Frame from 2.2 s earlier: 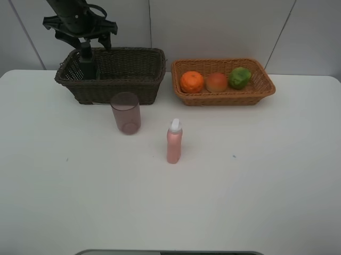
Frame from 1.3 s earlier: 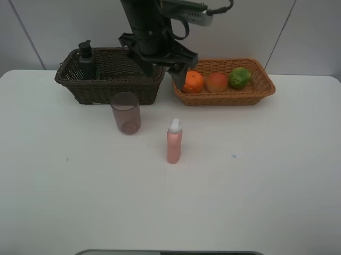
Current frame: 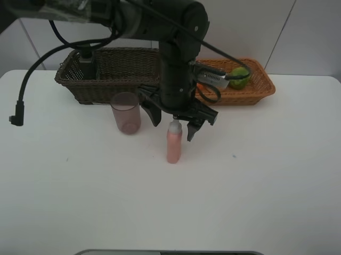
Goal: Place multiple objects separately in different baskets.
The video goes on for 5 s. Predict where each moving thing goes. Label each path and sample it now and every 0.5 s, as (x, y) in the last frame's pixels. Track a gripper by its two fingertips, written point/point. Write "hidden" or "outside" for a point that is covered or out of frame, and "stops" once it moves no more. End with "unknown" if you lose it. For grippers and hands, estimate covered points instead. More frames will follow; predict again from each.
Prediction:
pink bottle with white cap: (174, 142) (174, 142) (172, 141) (171, 142) (168, 103) (147, 90) (126, 77) (110, 68) (116, 71) (134, 78) (134, 78)
black robot gripper: (156, 126)/(189, 141) (155, 137)/(187, 151) (164, 141)/(178, 147) (164, 141)/(178, 148) (159, 101)/(175, 107) (138, 88)/(153, 92) (117, 75)/(132, 78) (101, 66)/(116, 68) (99, 66)/(118, 67) (94, 64)/(124, 66) (88, 62)/(119, 67)

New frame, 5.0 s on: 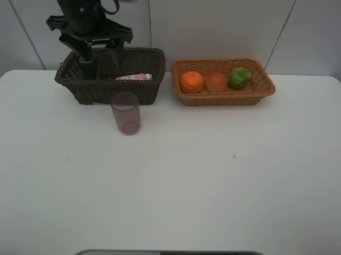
translucent mauve cup: (126, 113) (126, 113) (126, 113) (126, 113) (126, 113) (126, 113) (126, 113) (126, 112) (125, 113) (118, 100) (107, 76)
black robot gripper: (88, 62)/(119, 67) (74, 87)/(111, 93) (83, 102)/(118, 102) (86, 108)/(120, 105) (93, 110)/(125, 105) (98, 113)/(128, 106) (101, 119)/(130, 109) (113, 117)/(120, 112) (111, 119)/(117, 114) (103, 107)/(111, 103) (91, 80)/(100, 76)

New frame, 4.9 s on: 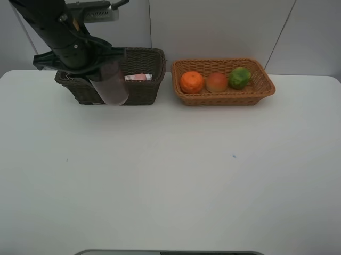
translucent mauve cup: (109, 82) (101, 47) (107, 51) (109, 58) (111, 66) (111, 72) stops
black robot gripper: (93, 87)/(101, 82) (84, 49)/(93, 44) (96, 52)/(102, 49) (102, 59)/(107, 55) (104, 65)/(109, 61) (98, 68)/(115, 63) (87, 56)/(112, 54) (38, 23)/(65, 27) outside outside outside

